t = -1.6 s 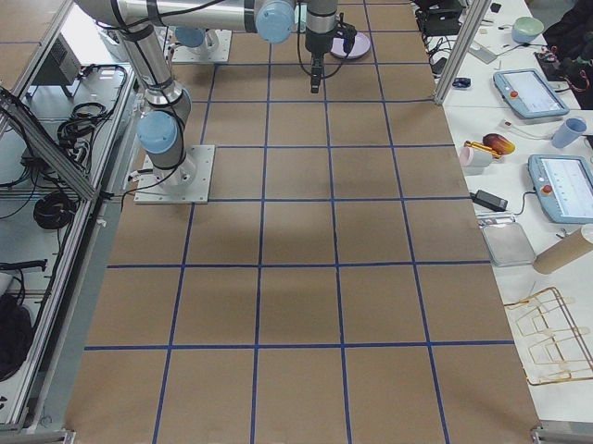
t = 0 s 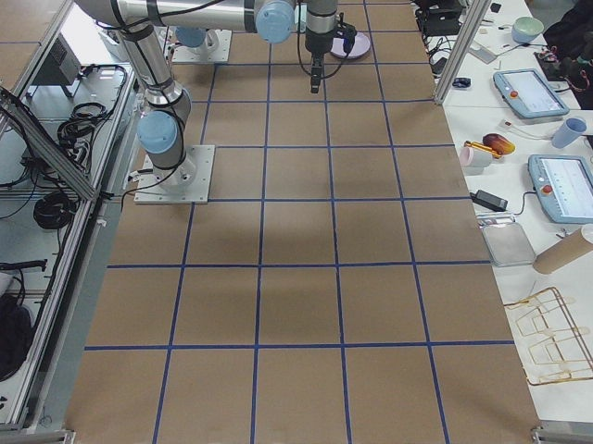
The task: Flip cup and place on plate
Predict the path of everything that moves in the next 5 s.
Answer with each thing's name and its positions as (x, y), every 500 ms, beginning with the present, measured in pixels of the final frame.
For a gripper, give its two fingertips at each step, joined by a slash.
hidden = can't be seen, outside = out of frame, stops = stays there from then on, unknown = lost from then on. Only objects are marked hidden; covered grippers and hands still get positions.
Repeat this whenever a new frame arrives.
robot's left gripper: outside outside outside outside outside outside outside (294, 2)/outside (293, 10)/(295, 6) (293, 15)/(296, 10) (294, 16)/(297, 11)

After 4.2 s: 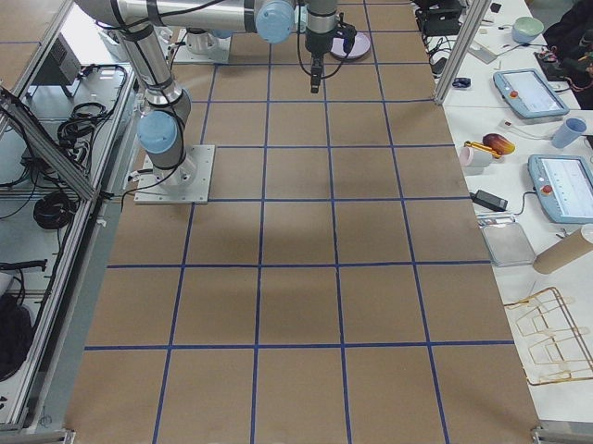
pale green cup: (300, 18) (300, 18) (300, 17) (300, 16) (300, 15) hidden hidden hidden hidden (354, 11) (352, 23)
robot's left gripper: (293, 13)/(295, 9) (294, 16)/(296, 10) (294, 18)/(297, 12) (296, 19)/(297, 16) (299, 11)/(300, 11) (304, 2)/(304, 2) outside outside (339, 2)/(338, 3) (343, 20)/(343, 21) (342, 30)/(342, 32)

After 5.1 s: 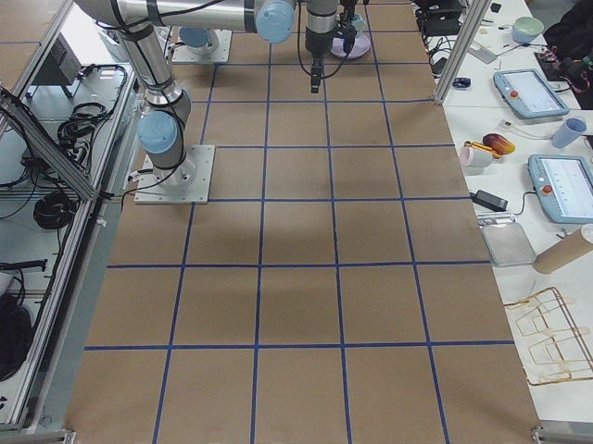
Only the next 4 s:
robot's left gripper: (342, 32)/(341, 33) (340, 36)/(340, 37) (340, 36)/(339, 39) (341, 21)/(337, 33) (337, 5)/(336, 16) outside/(330, 4) outside/(323, 1) outside outside

